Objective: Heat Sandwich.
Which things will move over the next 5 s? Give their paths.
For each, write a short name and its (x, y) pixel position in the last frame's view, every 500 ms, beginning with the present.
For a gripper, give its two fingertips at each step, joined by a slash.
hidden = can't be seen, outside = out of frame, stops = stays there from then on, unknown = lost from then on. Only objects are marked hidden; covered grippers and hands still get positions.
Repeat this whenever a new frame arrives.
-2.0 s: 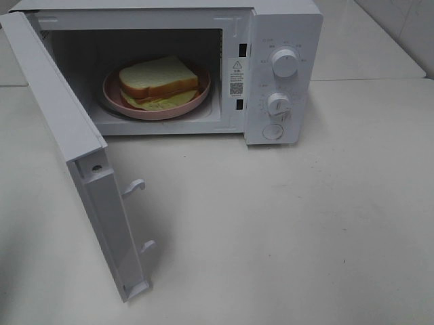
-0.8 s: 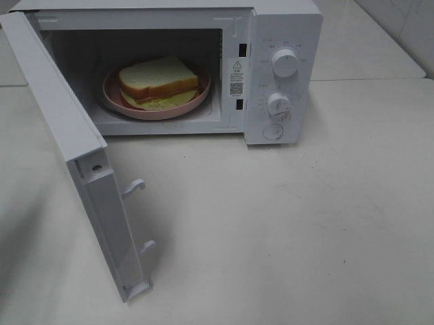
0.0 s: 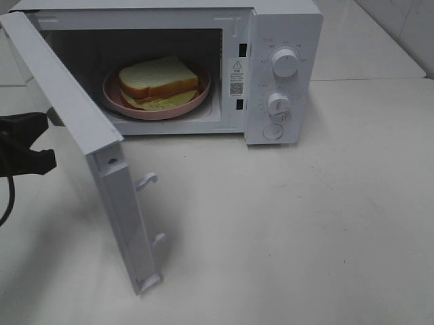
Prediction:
white microwave door: (83, 143) (118, 115) (133, 93) (137, 84) (138, 80) stops
left gripper: (45, 118)/(47, 123) (100, 99)/(105, 103) (152, 83)/(159, 87) (175, 65)/(182, 68) (190, 61)/(197, 64) (191, 65)/(197, 67) (176, 78)/(183, 81) (154, 104)/(161, 108) (129, 137)/(136, 142) outside outside

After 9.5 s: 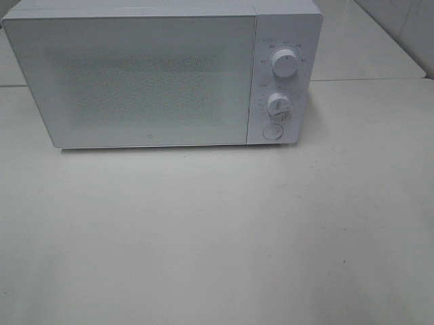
right gripper: outside outside (369, 73)/(374, 66) (338, 107)/(344, 100) (307, 120)/(319, 116) (285, 124)/(305, 122) (270, 129)/(296, 127) (262, 126)/(294, 125) (256, 111)/(292, 111) (252, 105)/(293, 105) (259, 105)/(291, 105)

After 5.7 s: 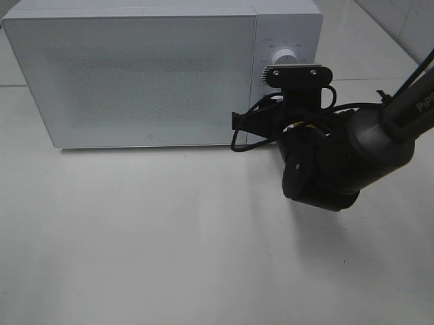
right gripper: (269, 106)/(288, 106) (270, 102)/(287, 108) (273, 99)/(285, 111) (277, 97)/(280, 113) (280, 96)/(277, 114) (281, 96)/(276, 114) (282, 95)/(276, 114) (283, 84)/(277, 124) (283, 93)/(283, 138) (266, 110)/(287, 148) (246, 153)/(264, 135)

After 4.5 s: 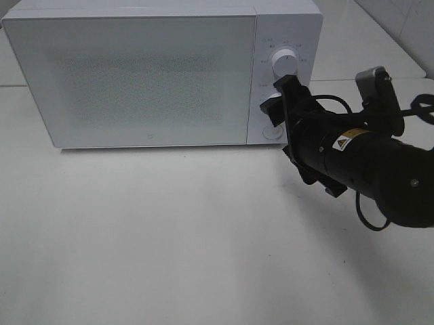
right gripper: (267, 107)/(289, 150) (247, 150)/(265, 132) (238, 195)/(248, 173) (271, 219)/(279, 195) (349, 209)/(370, 173) (410, 237)/(433, 186) outside outside outside outside outside

